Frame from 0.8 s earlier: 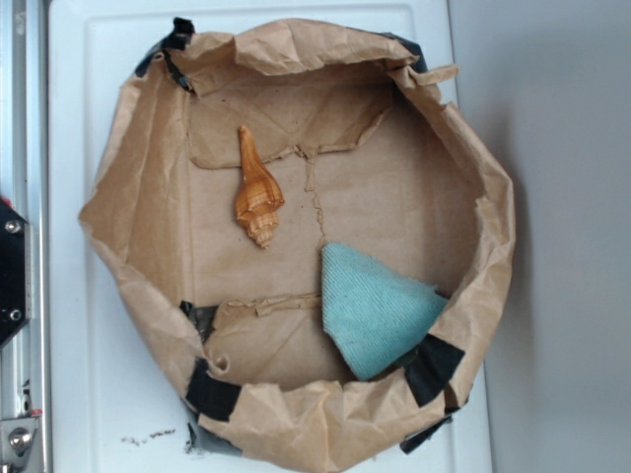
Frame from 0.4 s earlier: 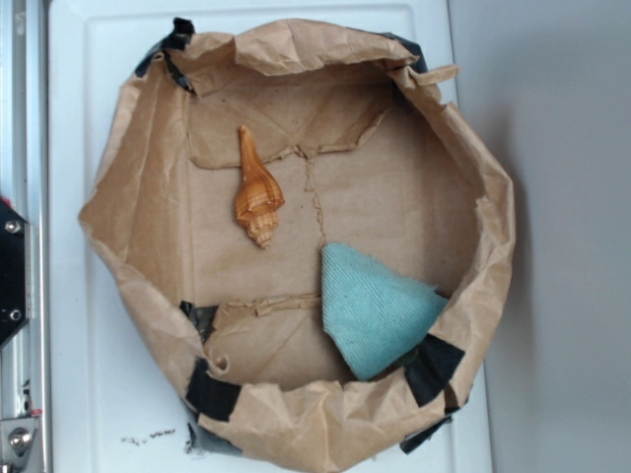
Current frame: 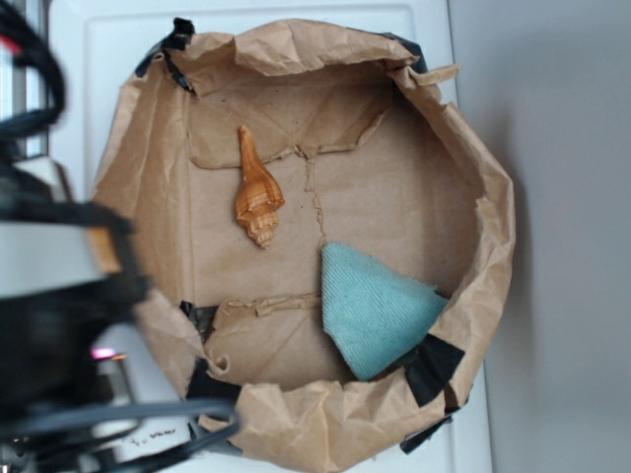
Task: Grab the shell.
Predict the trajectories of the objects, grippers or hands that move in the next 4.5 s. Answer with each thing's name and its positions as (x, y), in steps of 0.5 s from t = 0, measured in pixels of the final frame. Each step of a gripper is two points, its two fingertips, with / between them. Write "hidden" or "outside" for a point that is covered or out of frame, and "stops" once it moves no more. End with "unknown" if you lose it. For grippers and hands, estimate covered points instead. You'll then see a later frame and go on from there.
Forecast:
orange spiral seashell: (257, 194) hidden hidden hidden hidden hidden hidden (257, 194) hidden (233, 241)
robot's right gripper: (65, 228)/(99, 372) (112, 237)/(159, 370) (135, 261)/(195, 383) (212, 292)/(312, 351) (228, 245)/(335, 294) (250, 241)/(350, 278) (264, 187)/(353, 216) (212, 174)/(290, 209) (245, 186)/(313, 210) (220, 218)/(283, 242)

